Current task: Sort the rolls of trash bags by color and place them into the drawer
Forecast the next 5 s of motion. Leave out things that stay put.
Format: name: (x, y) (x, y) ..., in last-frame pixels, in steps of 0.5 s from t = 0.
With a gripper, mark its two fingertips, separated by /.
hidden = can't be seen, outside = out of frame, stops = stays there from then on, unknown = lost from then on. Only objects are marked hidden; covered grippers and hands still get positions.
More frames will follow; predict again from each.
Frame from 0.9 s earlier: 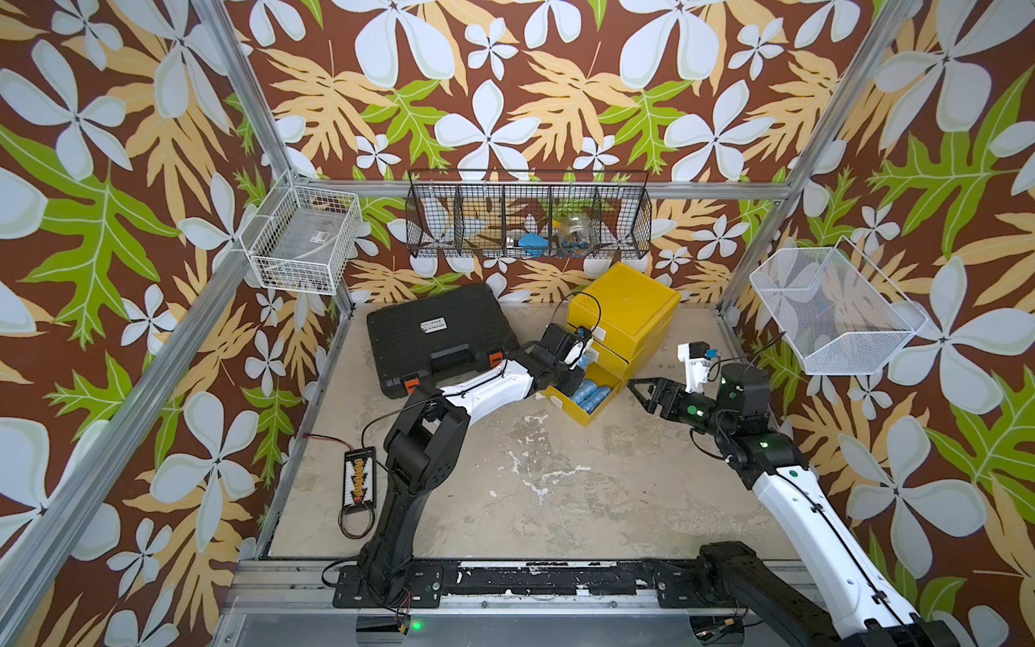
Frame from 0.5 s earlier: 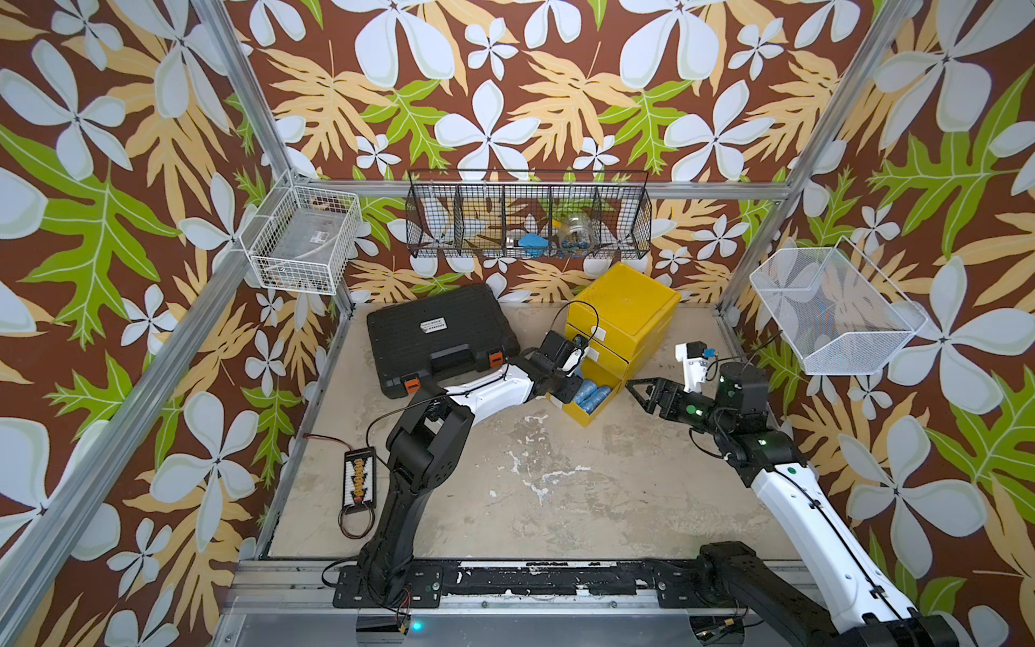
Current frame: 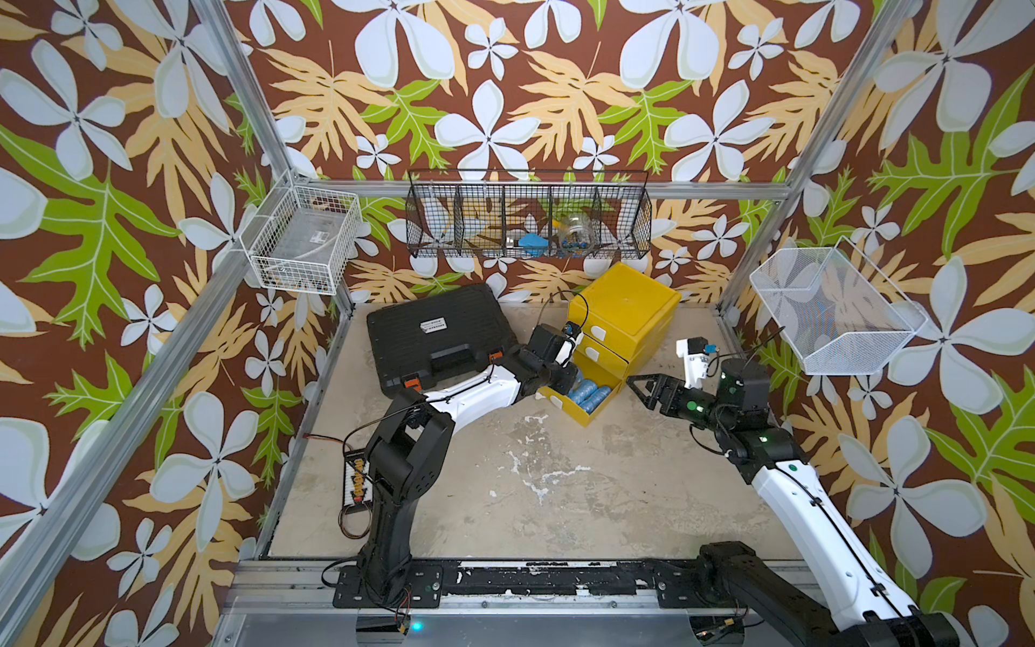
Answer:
robot's left gripper: (568, 369)/(576, 374) (570, 382)/(579, 386) (556, 366)/(565, 369) (559, 367)/(569, 371) (576, 381)/(586, 386) (574, 377)/(585, 382) (579, 384)/(586, 387) (582, 380)/(591, 383) (582, 366)/(592, 370) (548, 396)/(557, 398) (552, 418)/(558, 418)
robot's right gripper: (628, 379)/(646, 384) (627, 381)/(644, 387) (625, 380)/(642, 385) (625, 378)/(642, 383) (625, 377)/(642, 382) (626, 375)/(642, 381) (625, 375)/(641, 381) (625, 373)/(641, 379) (633, 334)/(651, 340) (635, 300)/(639, 302) (628, 310)/(631, 312)

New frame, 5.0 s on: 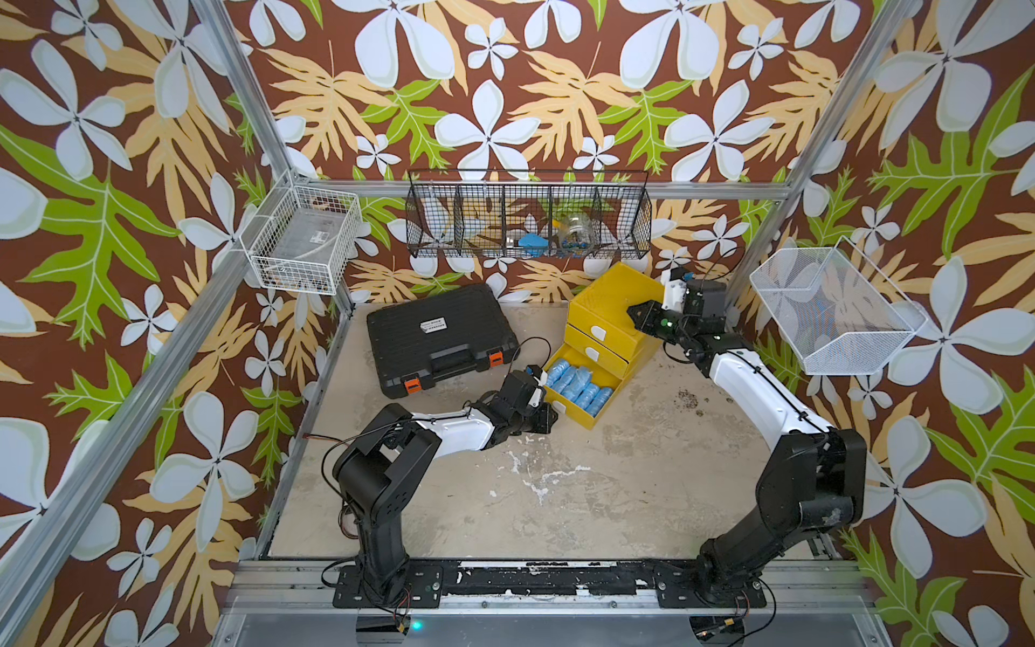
yellow drawer: (584, 388) (585, 387) (593, 374) (606, 362) stops
blue trash bag roll: (598, 400) (598, 398) (606, 387) (615, 378) hidden hidden hidden hidden hidden hidden hidden
robot's left gripper: (551, 417)/(557, 417) (559, 412)/(565, 412) (570, 396)/(576, 396) (581, 381)/(590, 380) (582, 377)/(598, 372) (579, 388)/(595, 382) (550, 367)/(580, 367) (501, 323)/(542, 334) (400, 373)/(444, 370) (388, 406)/(429, 401) (387, 395)/(427, 390)
robot's right gripper: (628, 309)/(631, 310) (626, 315)/(629, 316) (625, 315)/(628, 317) (624, 315)/(627, 316) (626, 316)/(629, 317) (627, 318)/(631, 319) (633, 316)/(653, 321) (669, 336)/(697, 340) (670, 386)/(705, 390) (669, 403)/(704, 408) (666, 391)/(708, 397)

